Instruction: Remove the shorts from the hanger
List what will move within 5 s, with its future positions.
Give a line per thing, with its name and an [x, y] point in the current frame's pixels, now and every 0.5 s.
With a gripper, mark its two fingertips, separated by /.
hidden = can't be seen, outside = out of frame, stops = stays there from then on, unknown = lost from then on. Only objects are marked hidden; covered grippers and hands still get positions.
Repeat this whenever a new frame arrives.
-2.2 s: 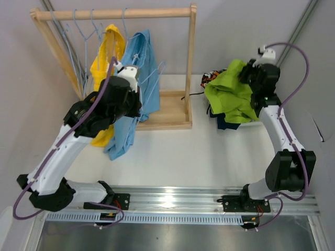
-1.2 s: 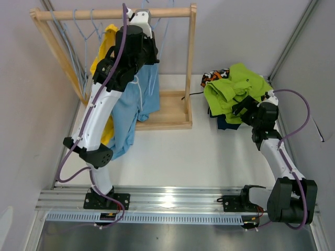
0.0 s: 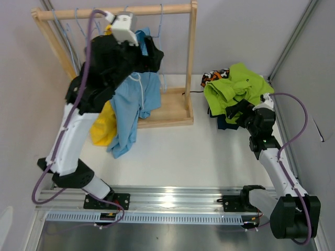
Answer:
light blue shorts: [135, 95] [135, 95] [135, 95] [135, 94] [124, 110] [122, 138] [136, 146] [142, 141] [157, 132] [164, 130] [174, 131]
light blue wire hanger: [132, 52] [132, 52] [132, 51] [129, 51] [116, 69] [120, 107] [136, 120] [137, 110] [139, 102] [140, 97] [121, 94]
robot's left gripper: [142, 51]/[162, 53] [111, 47]/[135, 48] [122, 54]/[135, 55] [130, 55]/[130, 55] [107, 59]/[107, 59] [119, 123]/[119, 123] [123, 128]/[123, 128] [124, 121]/[124, 121] [125, 114]/[125, 114] [118, 111]/[118, 111] [119, 110]/[119, 110]
robot's right gripper: [227, 108]/[241, 115] [225, 110]/[239, 116] [226, 112]/[240, 119] [226, 114]/[241, 120] [229, 107]/[245, 112] [221, 104]/[236, 102] [193, 116]/[204, 106] [190, 105]/[190, 105] [243, 81]/[243, 81] [223, 98]/[223, 98] [231, 97]/[231, 97]

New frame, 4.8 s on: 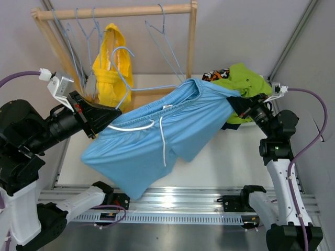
light blue shorts: [160, 133] [192, 128] [201, 133] [227, 98] [238, 84] [229, 97] stops
light blue wire hanger: [140, 97] [97, 92] [122, 168] [145, 169] [160, 168] [160, 168] [160, 168] [160, 168] [160, 168] [161, 168] [173, 148]
robot's left gripper: [119, 110]/[119, 110] [113, 110]/[113, 110] [118, 94]/[118, 94] [127, 109]/[127, 109] [129, 119]/[137, 122] [144, 142]/[155, 145] [153, 176]/[163, 181] [152, 193]/[161, 197] [156, 189]/[164, 192] [162, 189]/[162, 189] [170, 174]/[170, 174]
robot's right gripper: [230, 96]/[230, 96] [245, 98]/[245, 98] [201, 109]/[201, 109] [256, 20]/[256, 20] [278, 12]/[278, 12] [244, 82]/[259, 91] [250, 85]/[265, 94] [248, 93]/[264, 102] [245, 95]/[261, 104] [244, 99]/[260, 107] [236, 97]/[251, 101]

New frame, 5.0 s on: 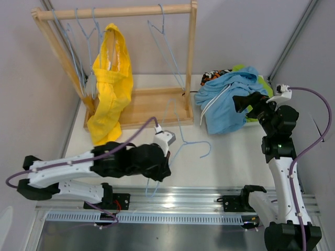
light blue wire hanger: [166, 46] [164, 46] [165, 46] [165, 46] [166, 46] [164, 46] [165, 46] [169, 45] [187, 44] stops
light blue wire hanger: [174, 146] [177, 166] [167, 180] [162, 188] [166, 192] [172, 177] [179, 130] [191, 56] [205, 48] [174, 53] [160, 52]
robot's left gripper: [169, 173]/[169, 173] [165, 191]/[165, 191] [146, 208]/[146, 208] [144, 217]/[144, 217] [149, 216]/[149, 216] [145, 196]/[143, 205] [114, 147]/[128, 154] [101, 130]/[120, 134] [94, 132]/[111, 136] [99, 130]/[117, 135] [92, 133]/[109, 137]
robot's right gripper: [234, 96]/[249, 100] [197, 113]/[206, 101] [202, 139]/[208, 116] [206, 172]/[194, 145] [186, 185]/[176, 163] [184, 176]/[184, 176] [194, 126]/[194, 126] [199, 62]/[199, 62] [216, 52]/[216, 52] [184, 60]/[184, 60] [164, 52]/[164, 52]

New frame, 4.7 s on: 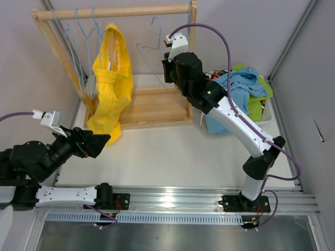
yellow shorts: [111, 86] [111, 86] [111, 86] [111, 86] [111, 86] [111, 86] [111, 86] [113, 86] [113, 84] [123, 103] [139, 132]
light blue wire hanger: [188, 45] [189, 45] [187, 44] [178, 44] [181, 46] [177, 46] [180, 46] [185, 46] stops
light blue wire hanger: [162, 63] [159, 42] [184, 42] [172, 44] [177, 46] [170, 46] [177, 46] [180, 46] stops
light blue wire hanger: [102, 50] [102, 50] [102, 50] [102, 50] [102, 50] [102, 50] [102, 50] [105, 50] [106, 45] [121, 73] [130, 112]
robot's left gripper: [93, 131]/[110, 135] [94, 134]/[111, 139] [97, 132]/[117, 137] [116, 108]/[140, 114] [105, 66]/[131, 68] [100, 45]/[125, 46] [95, 50]/[118, 50] [111, 52]/[115, 52] [110, 47]/[110, 47] [118, 73]/[118, 73] [129, 118]/[129, 118]
robot's right gripper: [166, 65]/[166, 65] [162, 48]/[162, 48] [185, 46]/[185, 46] [173, 63]/[193, 63] [199, 82]/[220, 80] [212, 95]/[233, 94] [212, 98]/[233, 97] [211, 100]/[232, 99] [213, 102]/[233, 101] [210, 106]/[230, 101] [195, 113]/[210, 97]

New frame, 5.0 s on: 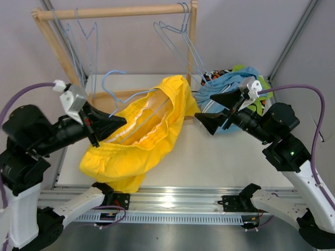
yellow shorts: [140, 135] [145, 143] [144, 145] [156, 137] [166, 133] [170, 153] [217, 106] [235, 78] [233, 95] [231, 105] [229, 108]
light blue wire hanger: [131, 116] [129, 123] [128, 127] [134, 121] [136, 112] [127, 88] [125, 101] [126, 107] [124, 87] [125, 59] [129, 43]
robot's left gripper: [128, 119]/[128, 119] [128, 126]/[128, 126] [125, 129]/[125, 129] [129, 132]/[129, 132] [126, 134]/[126, 134] [123, 109]/[123, 109] [132, 111]/[132, 111] [127, 116]/[127, 116] [126, 93]/[126, 93] [129, 52]/[129, 52] [133, 51]/[134, 51]
robot's right gripper: [196, 113]/[210, 96] [194, 107]/[209, 89] [190, 98]/[190, 98] [221, 72]/[221, 72] [217, 70]/[217, 70] [193, 111]/[193, 111] [227, 46]/[227, 46] outside [267, 34]/[267, 34] [240, 93]/[242, 94] [222, 101]/[238, 104]

